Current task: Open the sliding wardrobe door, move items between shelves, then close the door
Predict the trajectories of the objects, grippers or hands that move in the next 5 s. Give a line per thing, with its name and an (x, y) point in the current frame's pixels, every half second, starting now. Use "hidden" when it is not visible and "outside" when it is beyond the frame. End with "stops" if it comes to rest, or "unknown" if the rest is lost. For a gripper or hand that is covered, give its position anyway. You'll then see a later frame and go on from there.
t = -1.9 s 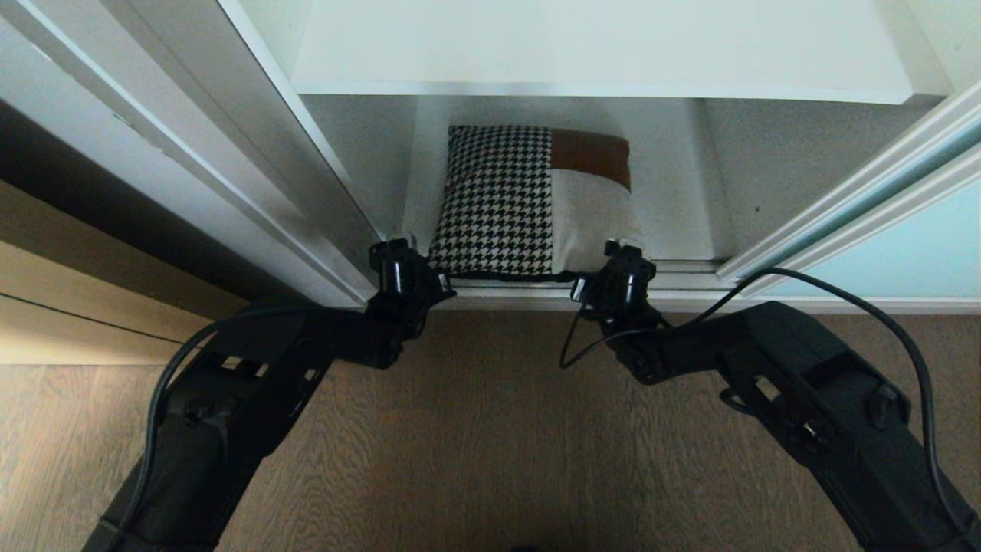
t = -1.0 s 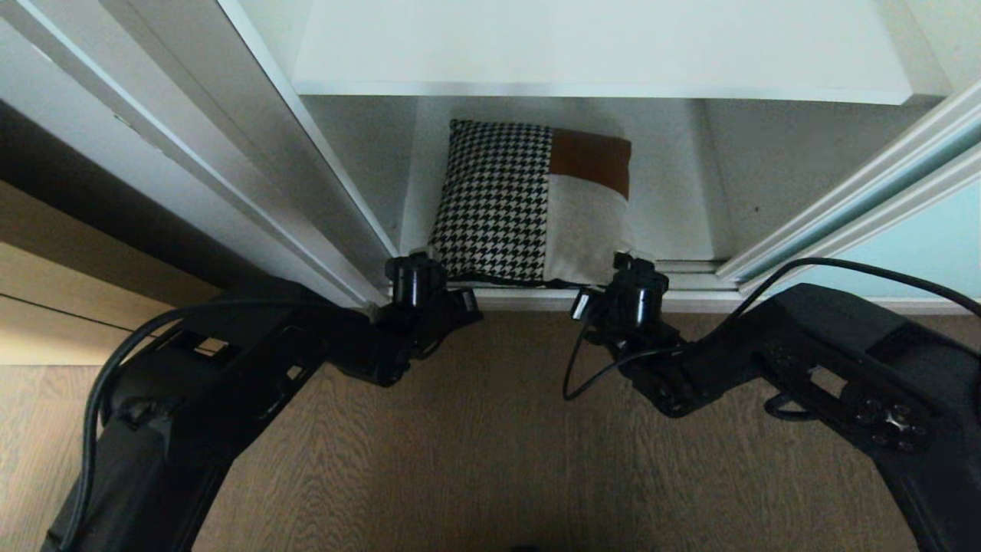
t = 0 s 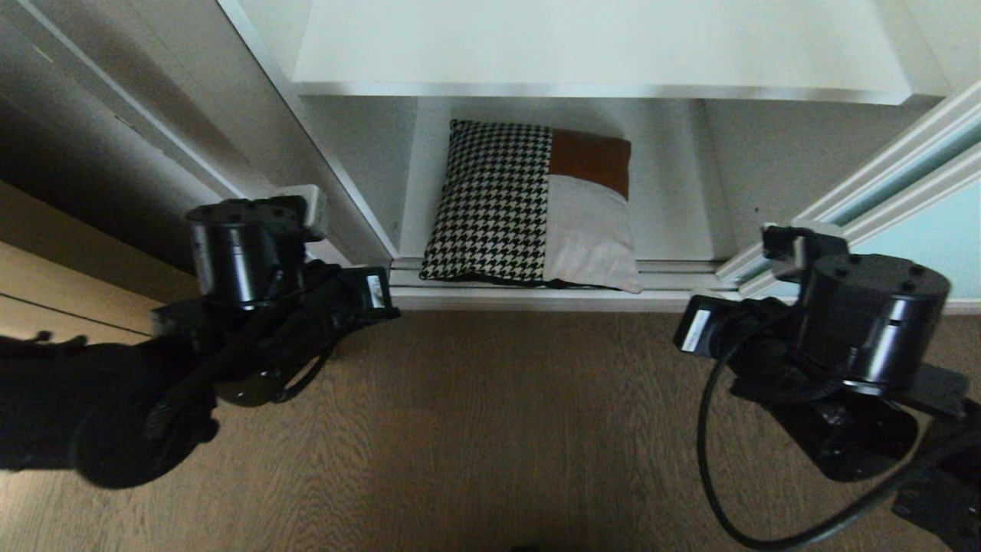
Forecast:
robot's left gripper: (366, 270) (326, 316) (443, 317) (493, 329) (496, 309) (491, 278) (476, 255) (478, 287) (477, 286) (509, 296) (508, 297)
robot's right gripper: (705, 302) (787, 332) (740, 312) (768, 313) (826, 315) (860, 305) (879, 304) (908, 302) (906, 294) (910, 300) (896, 313)

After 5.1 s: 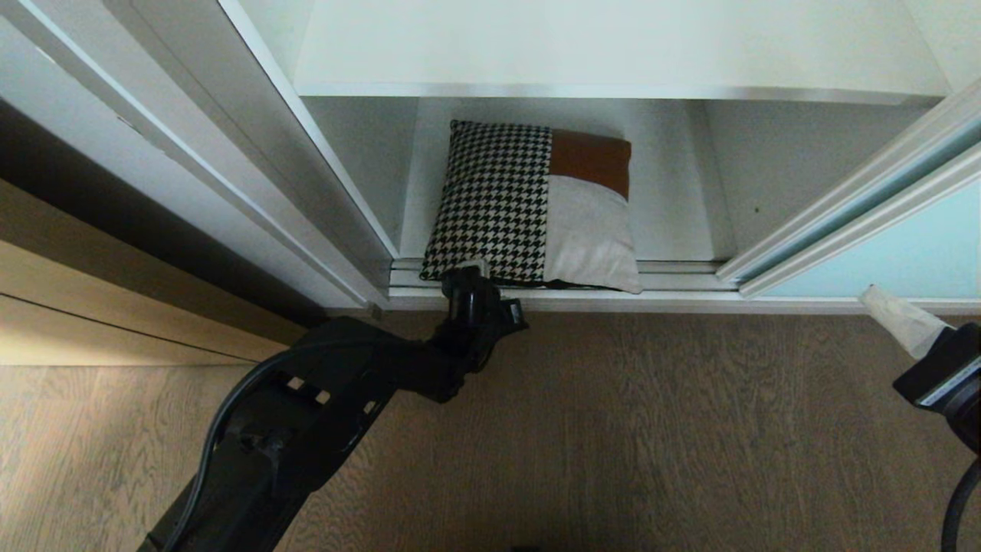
houndstooth patchwork cushion: (533, 204) (535, 221) (536, 229) stops
light blue sliding wardrobe door: (904, 248) (906, 271) (907, 282) stops
robot's left gripper: (508, 299) (507, 305) (514, 314) (531, 324) (508, 296) (493, 274) (486, 241) (473, 205) (373, 232) (166, 314) outside
robot's right gripper: (894, 312) (891, 313) (892, 314) (897, 317) (923, 320) (921, 325) (933, 319) (922, 315) (915, 339) (960, 409) outside

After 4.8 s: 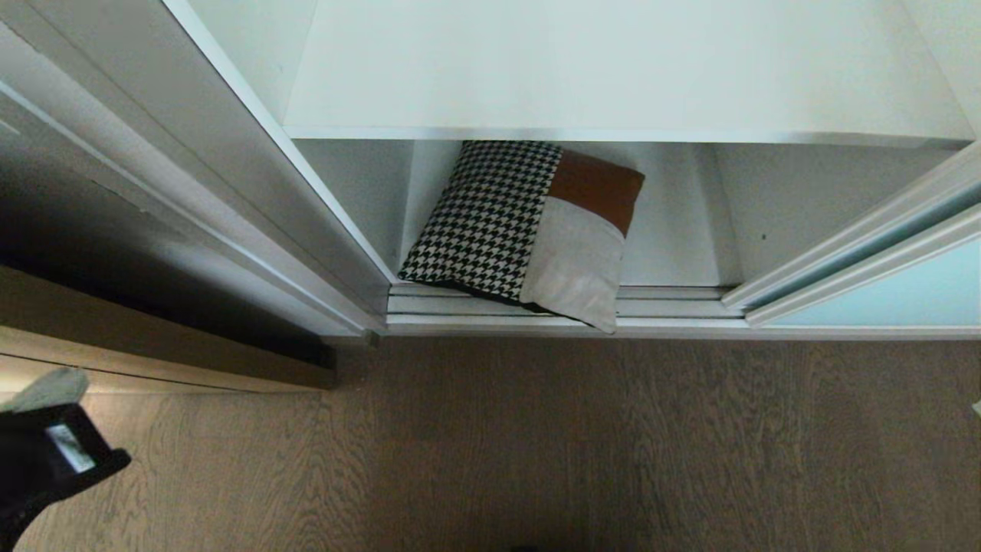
robot's left gripper: (59, 381) outside outside outside stops

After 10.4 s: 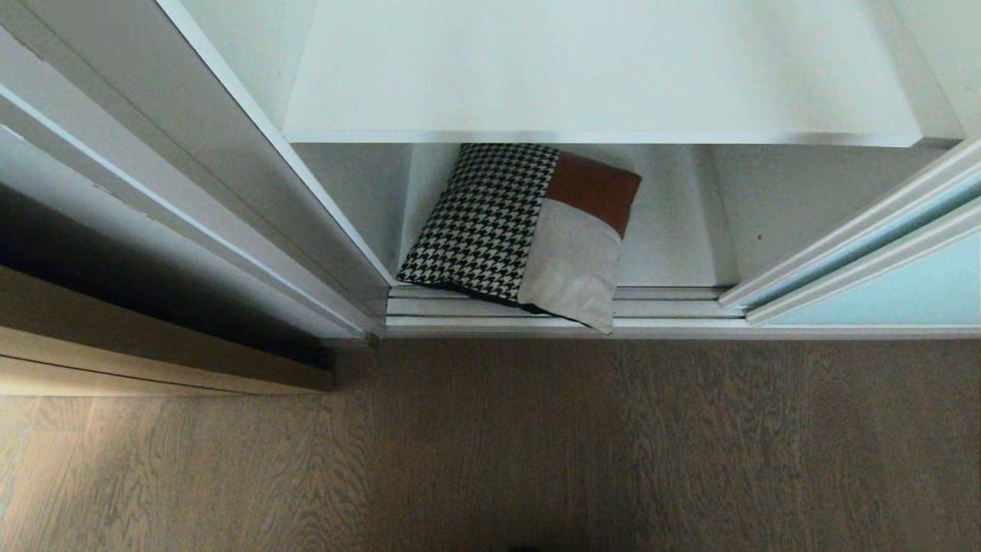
houndstooth patchwork cushion: (529, 227) (529, 227) (529, 227) (528, 226) (520, 222) (511, 218) stops
light blue sliding wardrobe door: (906, 282) (886, 265) (864, 228) (839, 193) (815, 178) (799, 173) stops

